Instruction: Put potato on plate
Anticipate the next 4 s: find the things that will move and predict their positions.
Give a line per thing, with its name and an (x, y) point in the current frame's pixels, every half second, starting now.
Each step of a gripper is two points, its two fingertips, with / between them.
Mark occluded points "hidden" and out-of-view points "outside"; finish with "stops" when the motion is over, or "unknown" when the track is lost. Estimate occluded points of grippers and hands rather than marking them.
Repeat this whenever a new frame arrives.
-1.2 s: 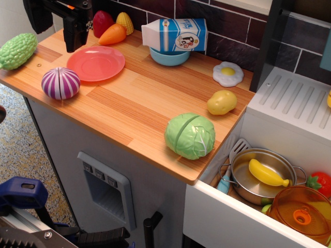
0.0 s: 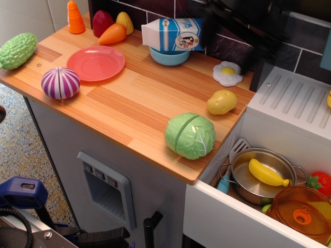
yellow toy potato: (222, 102) (222, 101) (222, 99) (225, 86) (225, 86) (198, 76) (153, 61) (109, 52) (84, 49)
black robot gripper: (203, 49)/(243, 73) (194, 68)/(229, 90) (185, 87)/(216, 107) (200, 93)/(230, 112) (208, 90)/(235, 108) (182, 78)/(208, 95) (138, 63)/(162, 79) (95, 54)/(117, 68) (71, 51)/(90, 64)

